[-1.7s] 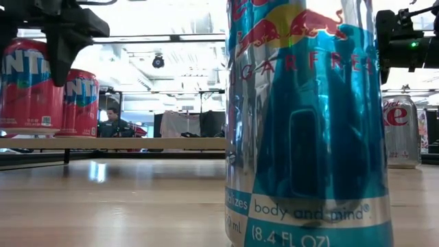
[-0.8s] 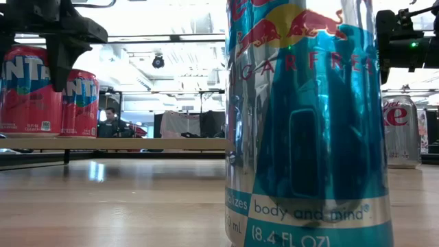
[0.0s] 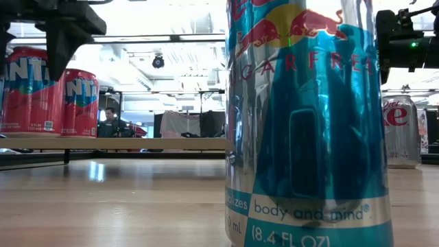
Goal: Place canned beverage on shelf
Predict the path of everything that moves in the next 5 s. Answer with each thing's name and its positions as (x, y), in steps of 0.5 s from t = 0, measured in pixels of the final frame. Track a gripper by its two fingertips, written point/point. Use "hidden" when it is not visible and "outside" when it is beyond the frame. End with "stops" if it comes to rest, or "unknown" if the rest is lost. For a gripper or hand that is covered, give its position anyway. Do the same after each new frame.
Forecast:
robot's left gripper: outside/(54, 82) outside/(24, 59) outside outside outside outside outside outside stops

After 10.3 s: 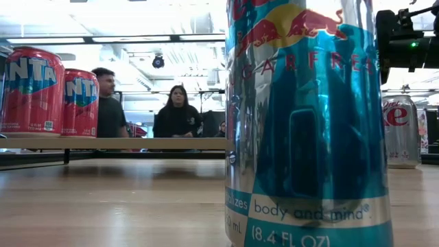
white Celsius can: hidden hidden hidden (10, 48) (44, 48) (87, 56) (103, 69) (115, 72) (116, 80) (116, 85) (121, 88)
robot's left gripper: outside outside outside outside (28, 21)/(71, 17) (86, 44)/(117, 40) (99, 61)/(127, 61) (108, 62)/(135, 61) (105, 74)/(132, 74) (108, 76)/(136, 76) (112, 78)/(140, 78)

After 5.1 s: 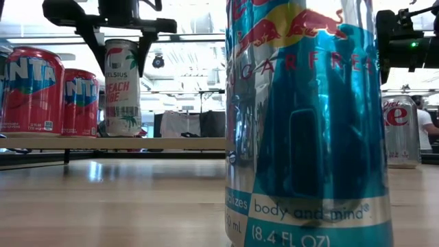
white Celsius can: (122, 88) (123, 90) (124, 93) (125, 95) (124, 95) (124, 94) (121, 92) (118, 91) (113, 90) (117, 92) (121, 92)
robot's left gripper: (112, 78)/(140, 78) (110, 85)/(139, 85) (111, 84)/(144, 84) (110, 84)/(144, 84) (114, 85)/(141, 85) (112, 84)/(139, 85) (108, 81)/(137, 81) (106, 80)/(135, 81) (103, 75)/(132, 77) (108, 83)/(135, 87) (111, 80)/(138, 83)

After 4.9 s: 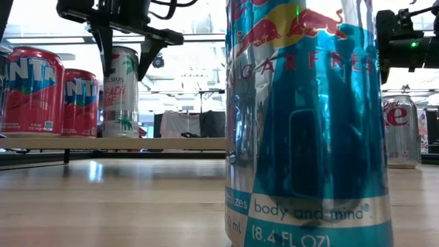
robot's left gripper: (112, 80)/(139, 83) (110, 79)/(138, 83) (114, 82)/(140, 85) (116, 83)/(142, 86) (113, 83)/(149, 87) (108, 82)/(152, 87) (112, 84)/(154, 89) (114, 86)/(146, 90) (112, 86)/(142, 90) (108, 86)/(138, 90) (109, 84)/(139, 87)

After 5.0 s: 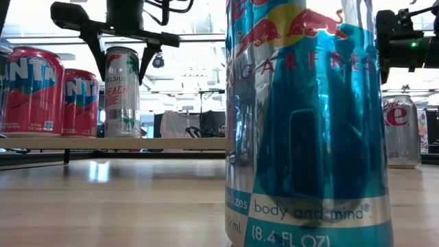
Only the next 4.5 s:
robot's left gripper: (109, 84)/(139, 87) (112, 86)/(140, 89) (110, 86)/(141, 90) (97, 84)/(139, 91) (90, 63)/(136, 66) (67, 19)/outside outside (100, 5)/outside outside outside

